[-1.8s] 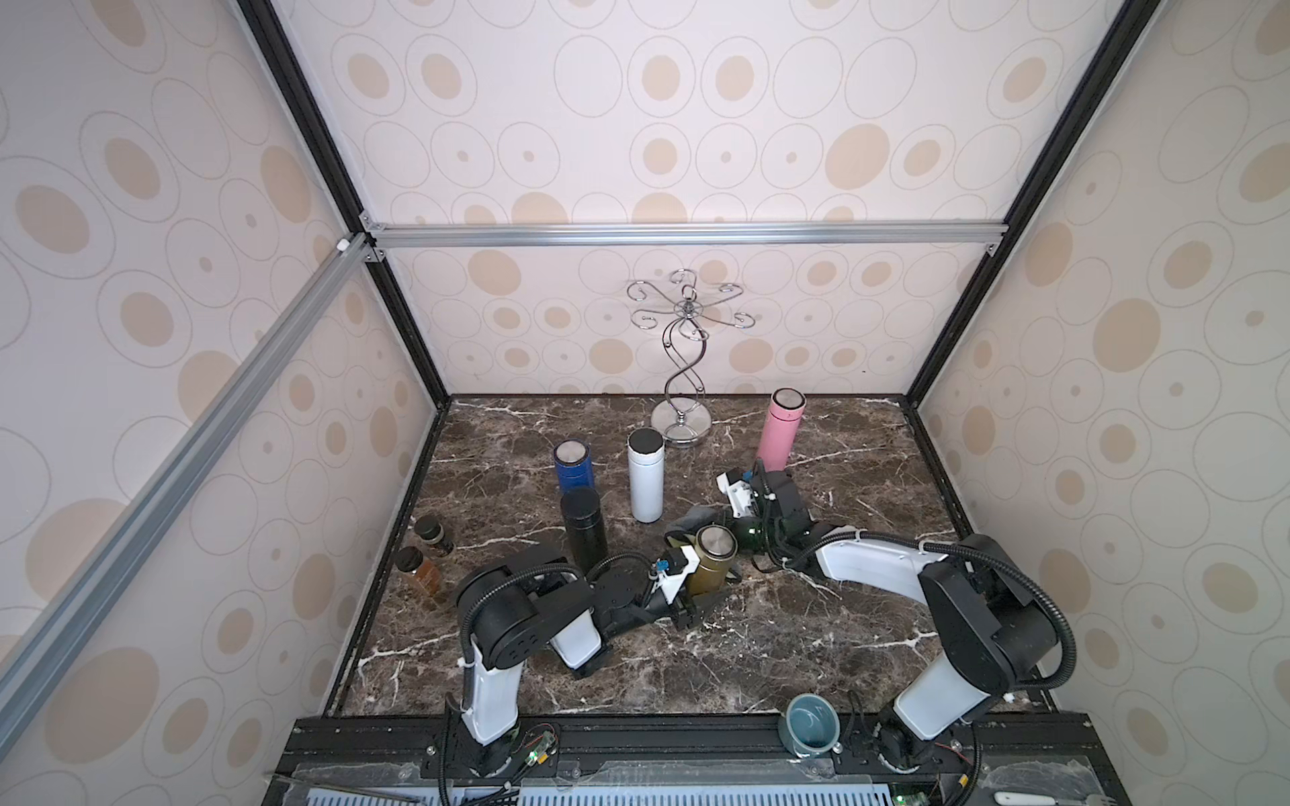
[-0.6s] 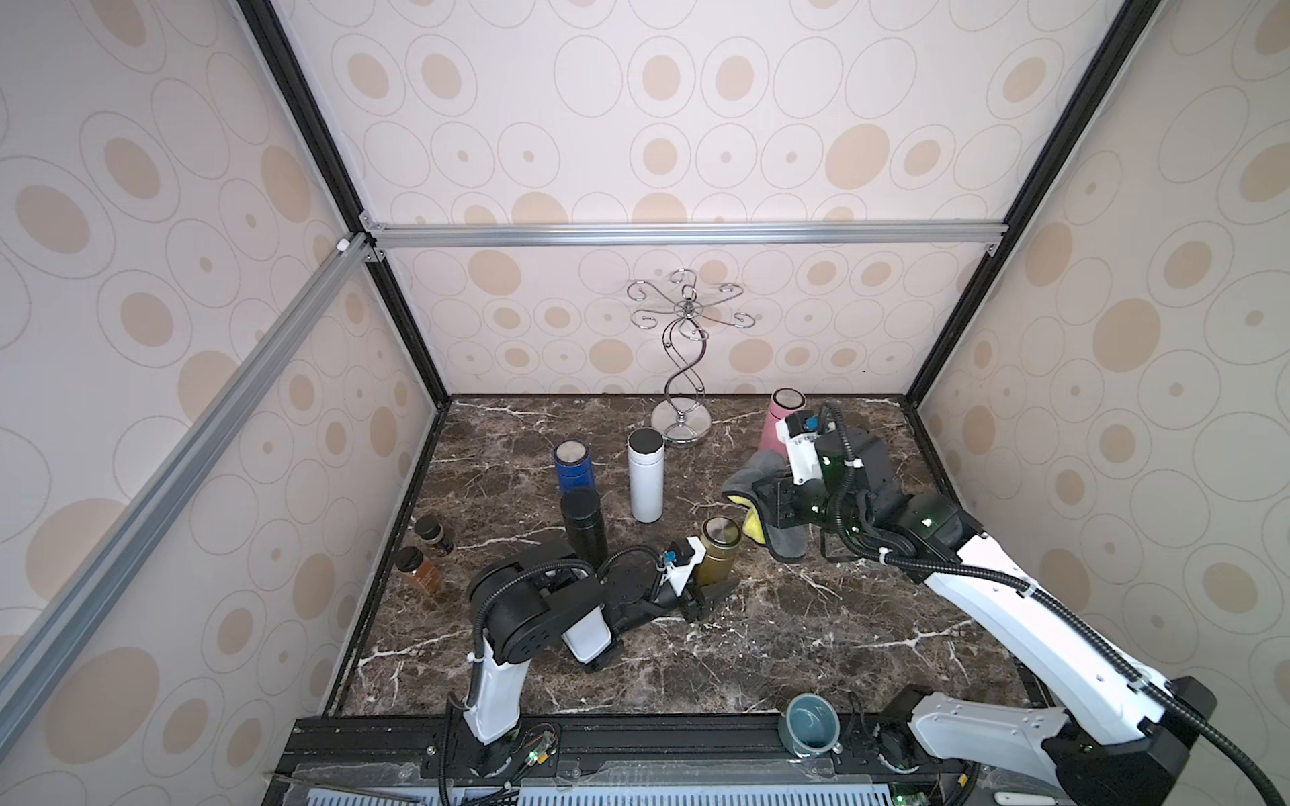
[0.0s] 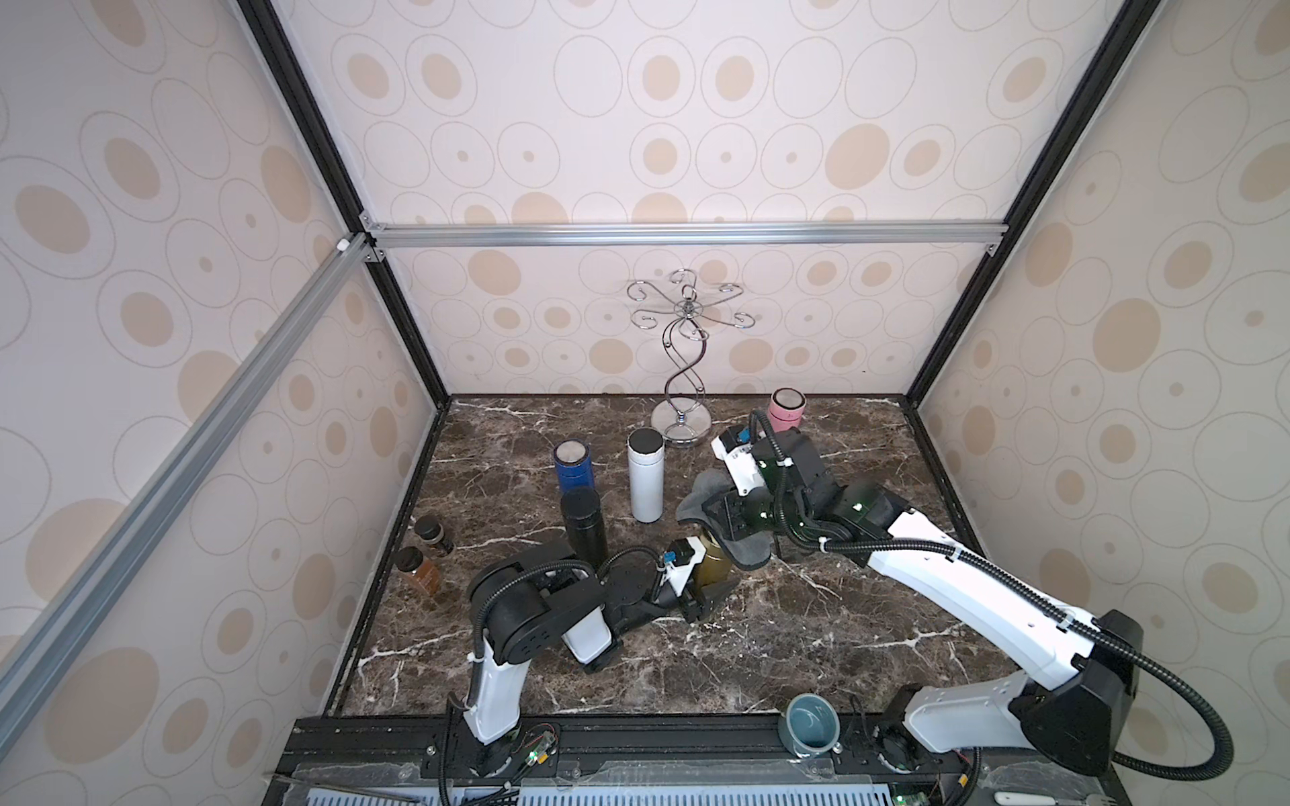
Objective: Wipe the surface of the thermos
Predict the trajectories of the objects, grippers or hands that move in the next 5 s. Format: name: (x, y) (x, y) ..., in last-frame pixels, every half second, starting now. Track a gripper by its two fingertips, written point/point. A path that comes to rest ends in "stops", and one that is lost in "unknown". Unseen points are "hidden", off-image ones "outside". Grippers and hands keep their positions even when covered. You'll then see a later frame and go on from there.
gold thermos: (713, 558) (712, 558) (710, 558) (711, 558) (713, 557) (710, 553) (697, 548) (697, 518) (697, 501) (697, 491) (697, 486)
grey and yellow cloth: (726, 518) (726, 532) (723, 534) (731, 554) (763, 590) (769, 585) (806, 572) (796, 582) (771, 571) (757, 553) (754, 545)
left gripper: (703, 556)/(736, 582) (702, 556)/(733, 582) (700, 556)/(730, 582) (701, 556)/(731, 582) (701, 556)/(733, 582) (698, 554)/(730, 581) (687, 550)/(720, 574) (687, 515)/(726, 534) (687, 498)/(729, 512) (686, 490)/(727, 496) (684, 486)/(726, 487)
right gripper: (706, 502)/(706, 514) (711, 516)/(711, 528) (711, 519)/(711, 532) (716, 543)/(714, 555) (745, 579)/(743, 591) (752, 572)/(750, 584) (798, 556)/(794, 568) (791, 563)/(787, 575) (770, 548)/(766, 560) (757, 530)/(753, 542) (756, 522)/(752, 534)

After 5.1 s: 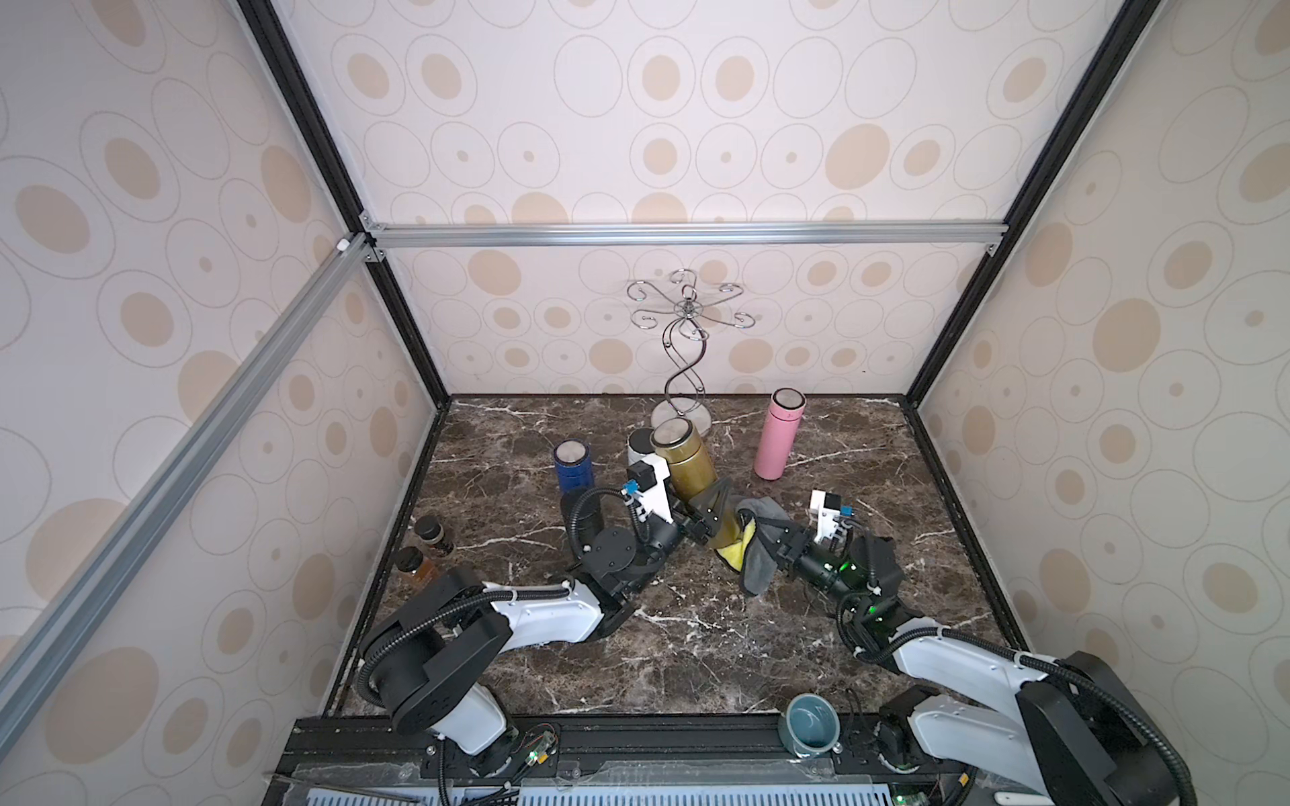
gold thermos: (697, 486) (695, 478) (693, 474) (695, 477) (694, 484) (693, 484) (701, 482) (707, 482) (727, 478) (757, 478) (780, 475)
grey and yellow cloth: (754, 544) (742, 538) (724, 558) (755, 553) (754, 546) (734, 554) (718, 569) (727, 576) (793, 569) (832, 570) (842, 578)
left gripper: (683, 486)/(726, 486) (680, 480)/(723, 477) (679, 476)/(726, 469) (683, 479)/(727, 475) (682, 484)/(723, 485) (681, 484)/(722, 486) (688, 482)/(728, 482) (695, 481)/(739, 480) (717, 476)/(761, 481) (747, 477)/(784, 491) (770, 476)/(803, 493)
right gripper: (756, 522)/(752, 534) (747, 519)/(743, 531) (730, 538)/(726, 550) (758, 530)/(754, 542) (749, 523)/(745, 535) (730, 533)/(726, 545) (714, 546)/(710, 558) (722, 553)/(717, 565) (789, 546)/(783, 558) (828, 546)/(822, 558) (837, 553)/(831, 565)

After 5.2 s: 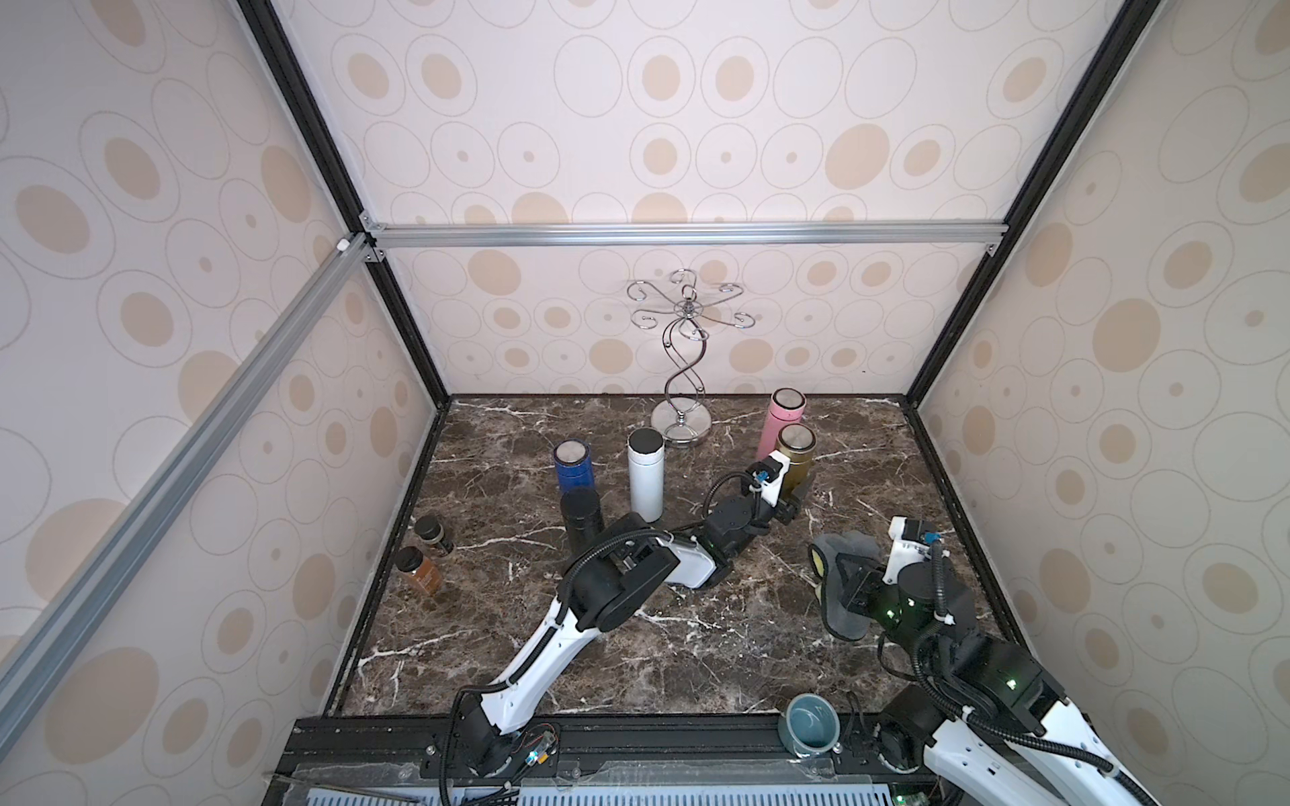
grey and yellow cloth: (846, 582) (848, 586) (849, 586) (846, 586) (842, 584) (841, 584) (840, 584) (833, 580) (821, 574) (808, 568) (785, 561)
left gripper: (778, 474)/(810, 490) (788, 474)/(818, 491) (788, 472)/(820, 490) (784, 475)/(816, 493) (776, 480)/(808, 498) (771, 484)/(806, 503) (764, 487)/(802, 514) (746, 501)/(785, 530) (727, 521)/(769, 545) (707, 540)/(752, 560) (633, 548)/(680, 556)
right gripper: (841, 556)/(835, 568) (844, 559)/(838, 571) (845, 560)/(838, 572) (842, 560)/(836, 572) (840, 558)/(834, 570) (838, 558)/(832, 570) (836, 558)/(830, 570) (829, 554)/(823, 566) (814, 549)/(810, 561) (800, 544)/(796, 556) (777, 538)/(773, 550)

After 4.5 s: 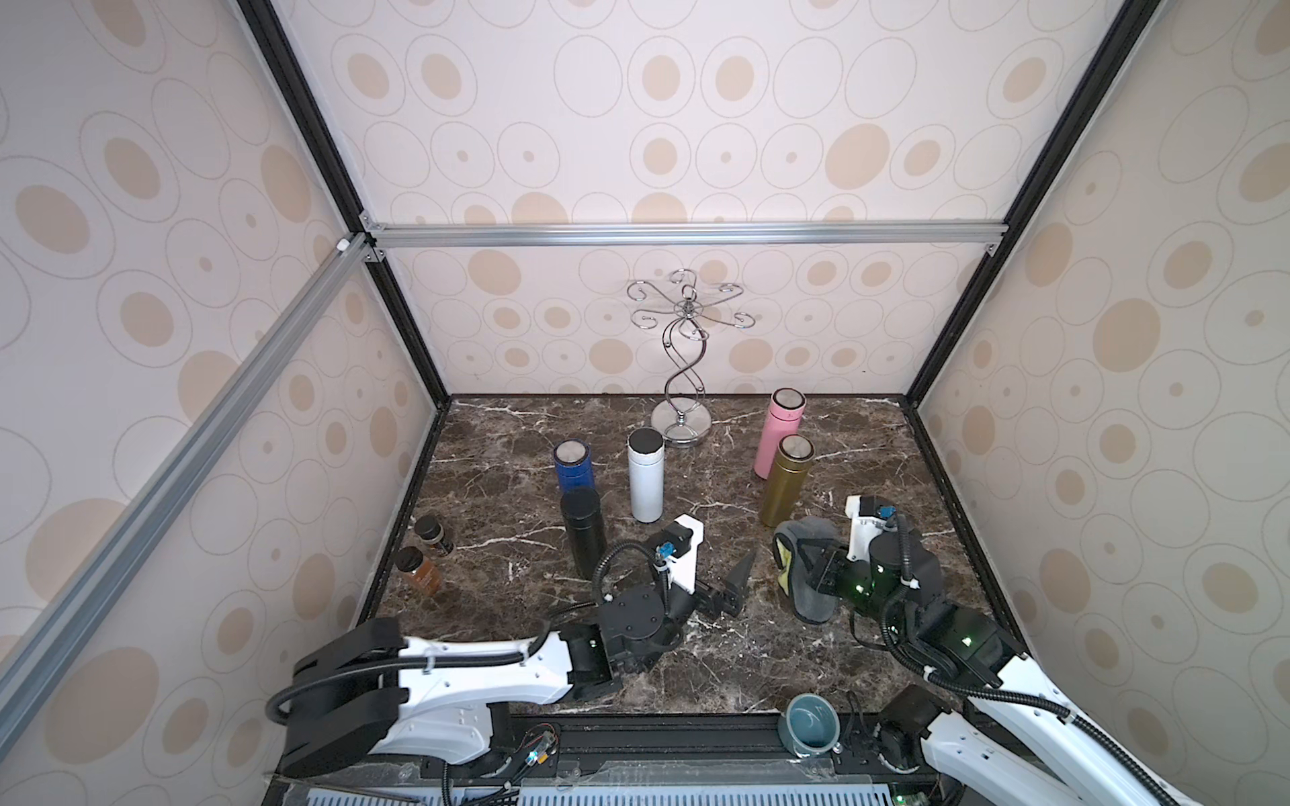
grey and yellow cloth: (808, 568) (785, 561) (762, 554) (760, 553) (758, 552) (760, 550) (764, 548) (766, 549) (768, 550) (768, 550) (749, 550)
left gripper: (707, 540)/(752, 560) (633, 548)/(680, 556) (558, 556)/(609, 552) (561, 552)/(611, 549) (564, 548)/(613, 546) (566, 534)/(615, 530) (568, 530)/(617, 526) (568, 527)/(615, 524) (568, 524)/(613, 522) (570, 524)/(613, 522) (583, 537)/(626, 539)
right gripper: (800, 544)/(796, 556) (777, 538)/(773, 550) (754, 532)/(750, 544) (752, 531)/(748, 543) (750, 530)/(746, 542) (752, 528)/(748, 540) (756, 526)/(752, 538) (758, 526)/(754, 538) (760, 526)/(756, 538) (760, 526)/(756, 538) (741, 529)/(738, 541)

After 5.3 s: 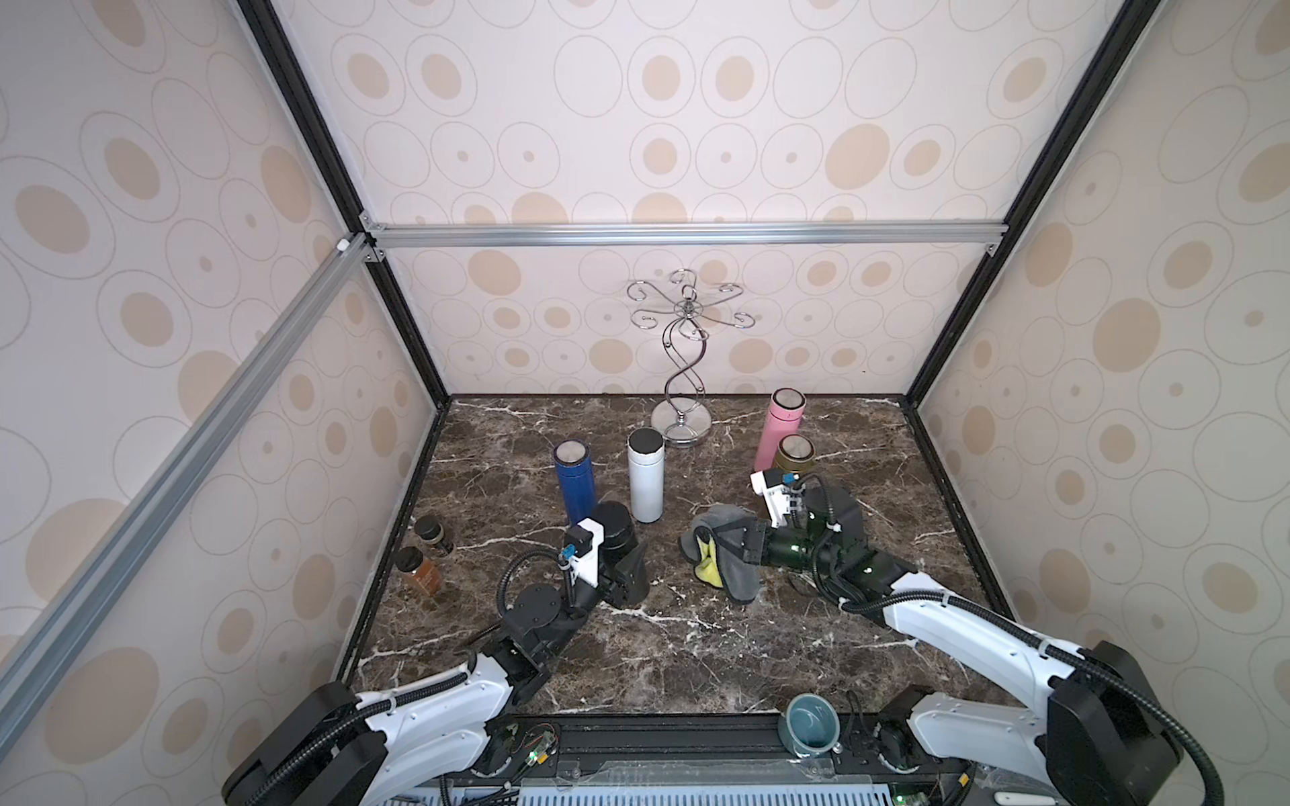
black thermos: (621, 556) (647, 566) (655, 578) (644, 569) (632, 559) (625, 556) stops
grey and yellow cloth: (724, 550) (689, 520) (672, 529) (670, 535) (668, 541) (669, 565) (664, 602) (659, 614) (650, 613) (642, 611) (635, 609)
left gripper: (603, 550)/(645, 560) (631, 558)/(669, 572) (638, 562)/(677, 582) (628, 555)/(667, 571) (616, 548)/(656, 560) (609, 544)/(649, 552) (607, 540)/(647, 548) (607, 538)/(647, 544) stops
right gripper: (716, 530)/(713, 542) (681, 496)/(681, 508) (666, 511)/(666, 523) (662, 517)/(662, 529) (659, 522)/(659, 534) (661, 544)/(661, 556) (652, 582)/(654, 594) (645, 596)/(647, 608) (636, 595)/(638, 607) (632, 591)/(632, 603) (631, 587)/(629, 599)

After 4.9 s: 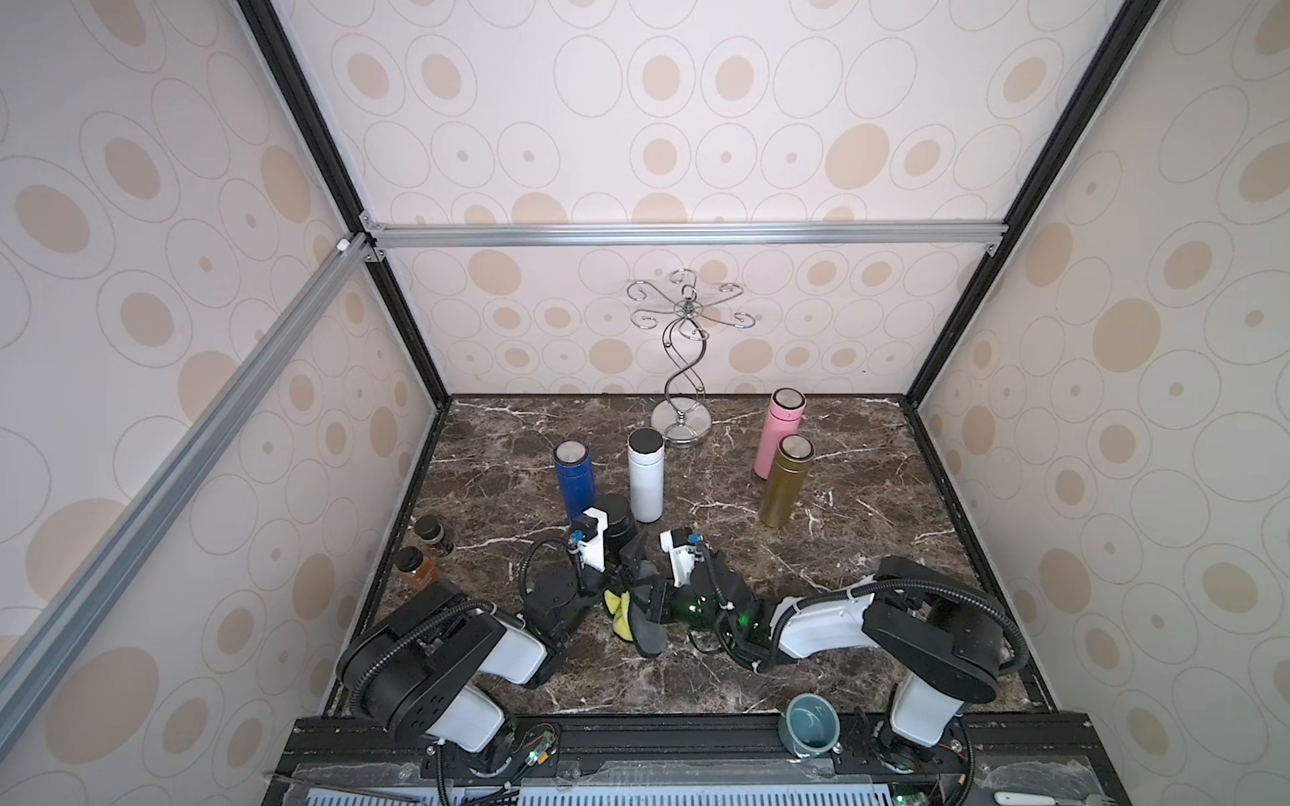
black thermos: (621, 552) (622, 552) (631, 556) (643, 572) (653, 584) stops
grey and yellow cloth: (635, 609) (635, 613) (665, 604) (674, 582) (683, 570) (691, 580) (692, 583) (697, 590) (700, 531) (674, 523) (659, 541)
left gripper: (605, 534)/(645, 536) (606, 534)/(647, 536) (615, 538)/(655, 546) (629, 558)/(666, 574) (641, 574)/(675, 596) stops
right gripper: (631, 586)/(629, 598) (632, 591)/(629, 603) (661, 584)/(657, 596) (667, 562)/(666, 574) (673, 549)/(675, 562) (679, 560)/(681, 572) (679, 565)/(681, 577) (681, 570)/(683, 582) (683, 513)/(683, 525) (654, 508)/(656, 520) (640, 528)/(642, 540)

